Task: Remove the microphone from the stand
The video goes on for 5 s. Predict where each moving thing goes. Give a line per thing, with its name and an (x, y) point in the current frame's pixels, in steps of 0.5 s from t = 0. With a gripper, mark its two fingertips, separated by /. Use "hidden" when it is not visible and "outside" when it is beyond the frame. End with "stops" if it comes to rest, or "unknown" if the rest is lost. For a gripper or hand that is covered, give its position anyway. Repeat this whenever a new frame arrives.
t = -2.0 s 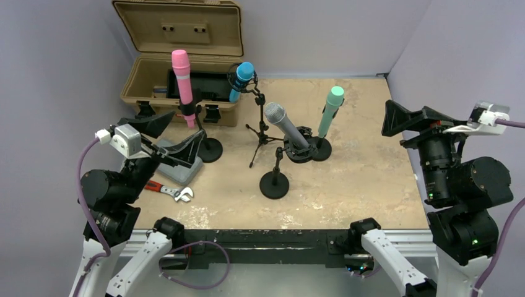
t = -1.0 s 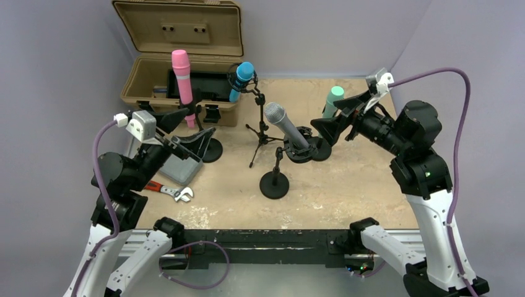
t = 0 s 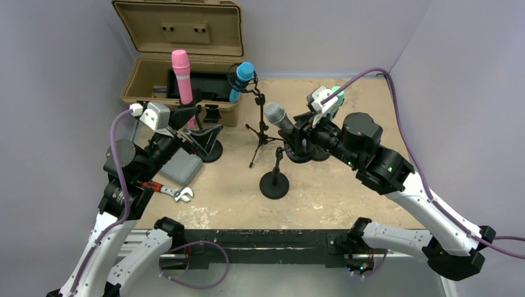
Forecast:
grey microphone: (287, 128) (287, 127) (296, 112) (325, 79) (348, 42) (358, 48) hidden (341, 95) (338, 100) stops
robot's left gripper: (198, 108)/(222, 123) (200, 108)/(223, 124) (201, 109)/(224, 125) (203, 110)/(225, 126) (206, 112)/(228, 129) (209, 115)/(230, 134) (215, 116)/(235, 135) (220, 117)/(239, 135) (221, 117)/(240, 135) (222, 117)/(241, 135) (233, 120)/(250, 138)
robot's right gripper: (279, 130)/(293, 117) (279, 127)/(293, 113) (275, 122)/(283, 113) (298, 83)/(309, 76) (368, 18)/(382, 24) (367, 44)/(377, 45) (362, 45)/(372, 46) (338, 83)/(346, 83) (333, 95)/(340, 96) (330, 95)/(345, 96) (350, 62)/(371, 66)

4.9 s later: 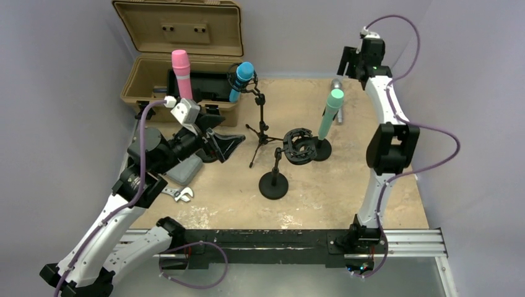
black round-base stand with shock mount: (286, 163) (286, 163) (286, 163) (286, 163) (286, 163) (285, 165) (283, 168) (282, 166) (285, 167) (287, 167) (270, 168)
robot's left gripper: (226, 118)/(244, 135) (259, 133)/(271, 145) (274, 147)/(285, 149) (276, 149)/(285, 149) (279, 149)/(284, 149) (276, 156)/(282, 157) (272, 162)/(280, 163) (256, 164)/(275, 173) (266, 171)/(282, 189) (274, 165)/(288, 177) (264, 162)/(269, 165)
robot's right gripper: (341, 70)/(360, 73) (370, 53)/(395, 59) (376, 62)/(403, 66) (377, 68)/(404, 72) (375, 72)/(403, 75) (370, 78)/(396, 81) (369, 81)/(397, 83) (369, 83)/(397, 85) (368, 86)/(397, 87) stops

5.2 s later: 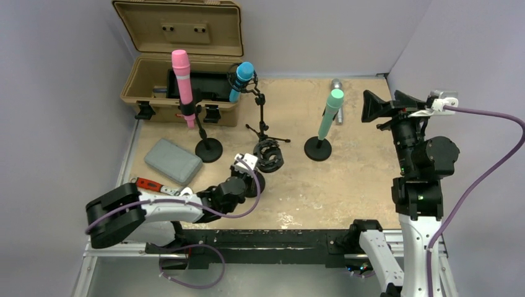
green microphone: (331, 113) (331, 113) (331, 113) (331, 113) (331, 113) (330, 113) (328, 115) (304, 135) (286, 145) (276, 148) (276, 148)
black round-base stand with shock mount: (260, 168) (217, 171) (213, 171) (209, 170) stops
black round-base stand with clip: (321, 137) (321, 137) (321, 137) (321, 137) (321, 137) (321, 137) (320, 138) (301, 149) (281, 157) (268, 160) (268, 162)
robot's left gripper: (250, 165)/(255, 167) (200, 170)/(206, 168) (191, 176)/(216, 167) (191, 173)/(217, 165) (196, 162)/(218, 170) (229, 122)/(251, 148) (246, 132)/(264, 162) (256, 141)/(269, 174) (256, 137)/(268, 166) (252, 129)/(263, 155) (262, 130)/(268, 156)
robot's right gripper: (367, 89)/(396, 89) (365, 89)/(394, 89) (363, 89)/(392, 89) (362, 89)/(390, 88) (347, 90)/(372, 88) (317, 96)/(342, 98) (327, 101)/(338, 102) (297, 127)/(306, 118) (276, 149)/(278, 136) (270, 148)/(271, 135) (270, 148)/(271, 135)

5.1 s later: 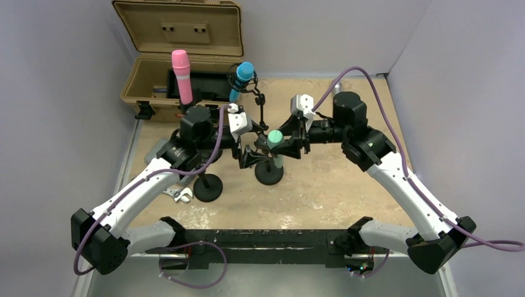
green microphone: (276, 148) (276, 148) (302, 128) (332, 104) (350, 89) (331, 105) (322, 107) (323, 104) stops
robot's left gripper: (263, 130)/(269, 156) (267, 136)/(269, 156) (266, 142)/(267, 150) (265, 141)/(266, 150) (266, 142)/(267, 151) (267, 142)/(268, 152) (267, 143)/(268, 152) (269, 145)/(270, 154) stops
robot's right gripper: (271, 148)/(272, 135) (271, 150)/(271, 137) (272, 145)/(273, 132) (286, 129)/(291, 115) (367, 66)/(383, 64) (325, 87)/(337, 87) (315, 83)/(326, 83) (319, 86)/(328, 86) (317, 87)/(326, 87) (316, 89)/(325, 89) (313, 73)/(335, 73)

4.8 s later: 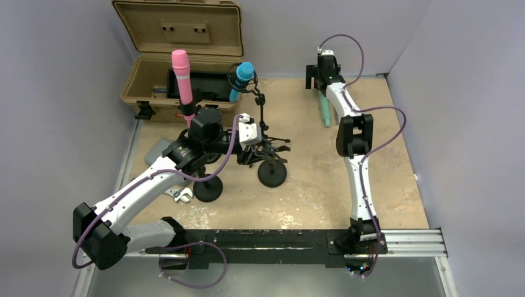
black round-base stand with clip: (272, 165) (272, 166) (267, 166) (263, 167) (263, 167) (263, 168) (263, 171) (241, 184) (236, 185) (235, 183) (236, 180)
robot's left gripper: (271, 146)/(272, 156) (273, 144)/(274, 154) (269, 137)/(275, 164) (245, 123)/(260, 153) (230, 116)/(251, 140) (226, 115)/(248, 137) (222, 113)/(245, 134) (201, 107)/(228, 121) (196, 106)/(224, 119) stops
robot's right gripper: (311, 84)/(331, 83) (314, 73)/(338, 73) (303, 130)/(318, 126) (271, 147)/(279, 142) (266, 138)/(273, 139) (261, 142)/(265, 143) (257, 154)/(261, 155) (226, 169)/(229, 169) (222, 168)/(224, 168) (221, 168)/(228, 168) (243, 146)/(261, 143)

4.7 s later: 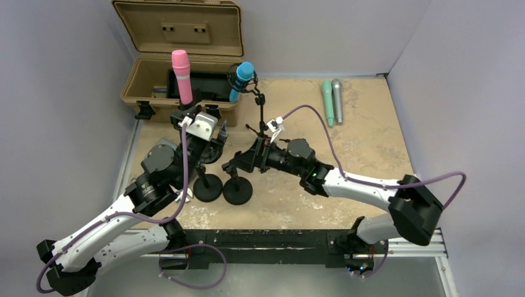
blue microphone: (241, 80) (241, 80) (241, 80) (242, 79) (243, 77) (247, 73) (262, 83) (274, 101) (274, 110) (269, 116) (267, 119)
black tripod stand: (261, 118) (261, 118) (261, 118) (261, 117) (261, 115) (263, 113) (276, 122) (287, 139) (286, 148) (282, 152) (280, 154)
robot's right gripper: (230, 162)/(241, 160) (263, 121)/(284, 118) (258, 115)/(278, 106) (253, 114)/(266, 107) (258, 105)/(261, 104) (260, 102)/(263, 101) (274, 110)/(277, 109) (287, 134)/(290, 133) (282, 147)/(284, 145) (270, 160)/(286, 151) (285, 140)/(307, 132)

